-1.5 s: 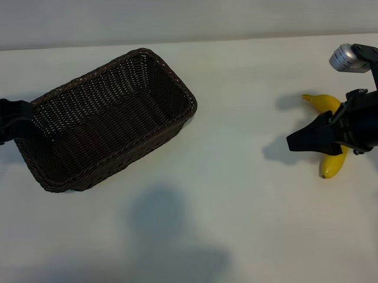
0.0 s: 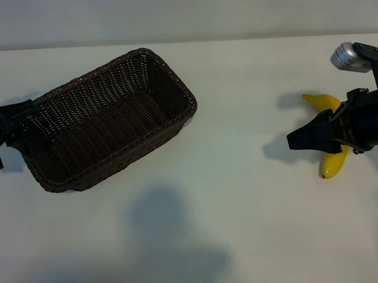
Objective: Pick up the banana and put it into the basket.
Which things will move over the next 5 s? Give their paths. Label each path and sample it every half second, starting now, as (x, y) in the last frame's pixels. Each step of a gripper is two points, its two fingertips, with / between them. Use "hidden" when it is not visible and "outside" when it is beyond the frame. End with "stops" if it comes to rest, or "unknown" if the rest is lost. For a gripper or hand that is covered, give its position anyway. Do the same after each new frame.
dark brown wicker basket: (108, 120) (108, 120) (108, 120) (108, 120) (109, 120) (113, 114) (121, 105) (138, 107) (162, 120) (190, 126) (195, 127)
robot's left gripper: outside/(25, 150) (7, 167)/(32, 154) (19, 164)/(42, 152) (29, 164)/(48, 154) (36, 158)/(46, 152) (41, 154)/(49, 149) (43, 113)/(51, 110) (60, 105)/(66, 103) (98, 122)/(104, 121) (124, 119)/(130, 119) (132, 124)/(138, 123)

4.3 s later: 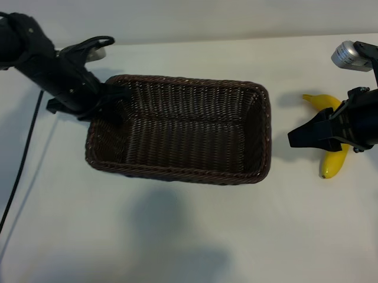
dark brown wicker basket: (180, 129) (194, 127) (197, 127) stops
robot's left gripper: (114, 123)/(120, 123) (131, 125)/(137, 124) (132, 124)/(138, 123) (130, 127)/(142, 125) (117, 117)/(137, 114) (57, 99)/(80, 98) outside/(25, 100) outside/(7, 86) outside outside outside

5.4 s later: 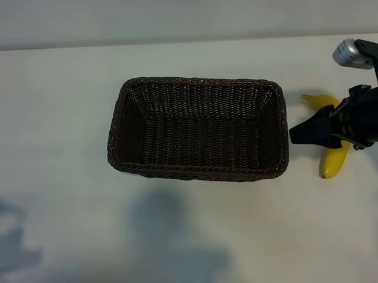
yellow banana: (335, 132) (335, 132) (335, 132) (335, 132) (335, 132) (332, 133) (331, 133) (336, 130) (328, 113) (296, 84) (247, 97)
robot's right gripper: (295, 137)/(312, 134) (311, 124)/(332, 124) (325, 99)/(349, 99) (340, 112)/(365, 112) (333, 119)/(356, 120) (328, 129)/(351, 130) (327, 131)/(349, 132) (332, 132)/(351, 132) (342, 100)/(364, 99) (297, 79)/(318, 74) (244, 105)/(258, 91)

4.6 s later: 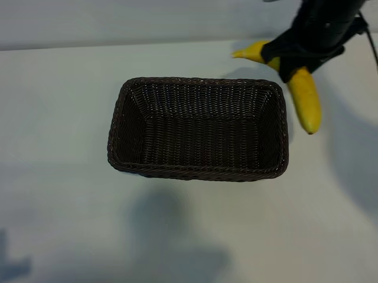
yellow banana: (289, 78) (236, 102) (201, 102) (200, 121) (199, 126) (198, 129) stops
robot's right gripper: (285, 78)/(306, 71) (234, 105)/(246, 89) (198, 105)/(204, 84) (197, 125)/(202, 106) (198, 127)/(203, 107) (204, 132)/(211, 109) (226, 94)/(235, 71) (310, 54)/(335, 48) (339, 53)/(365, 52) (372, 93)/outside outside

